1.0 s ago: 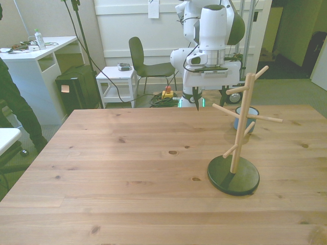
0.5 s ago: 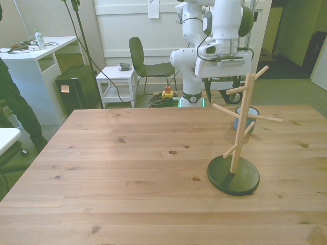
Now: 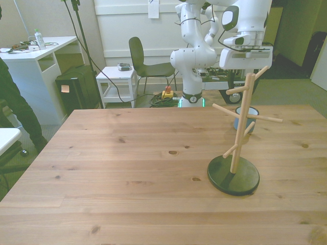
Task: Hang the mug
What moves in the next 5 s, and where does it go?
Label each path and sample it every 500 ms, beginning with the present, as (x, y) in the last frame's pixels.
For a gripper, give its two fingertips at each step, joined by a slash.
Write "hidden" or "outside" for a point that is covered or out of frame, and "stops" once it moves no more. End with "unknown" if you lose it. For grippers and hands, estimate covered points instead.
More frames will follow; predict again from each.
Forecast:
blue mug: (245, 120) (245, 120) (245, 120) (246, 120) (248, 121) (249, 121) (251, 107) (253, 90) (258, 75) (277, 65) (296, 56)
robot gripper: (230, 94)/(253, 95) (243, 104)/(263, 106) (249, 112)/(267, 114) (253, 116)/(268, 117) (255, 117)/(266, 118) (258, 118)/(264, 119) (259, 104)/(264, 104) (260, 85)/(265, 86) (265, 68)/(270, 69) (284, 59)/(290, 59) (304, 49)/(310, 50)

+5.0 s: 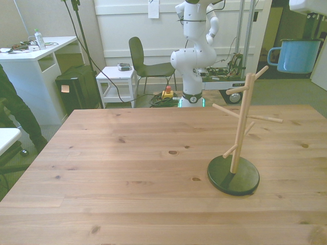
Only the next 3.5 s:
blue mug: (296, 56) (303, 58) (303, 60) (292, 61) (281, 63) (278, 69) (281, 73) (260, 88)
robot gripper: (304, 49)/(310, 50) (311, 51)/(317, 51) (311, 53)/(318, 53) (301, 54)/(308, 55) (291, 56)/(299, 57) (288, 61)/(296, 63) (292, 65)/(299, 66) (283, 66)/(300, 68)

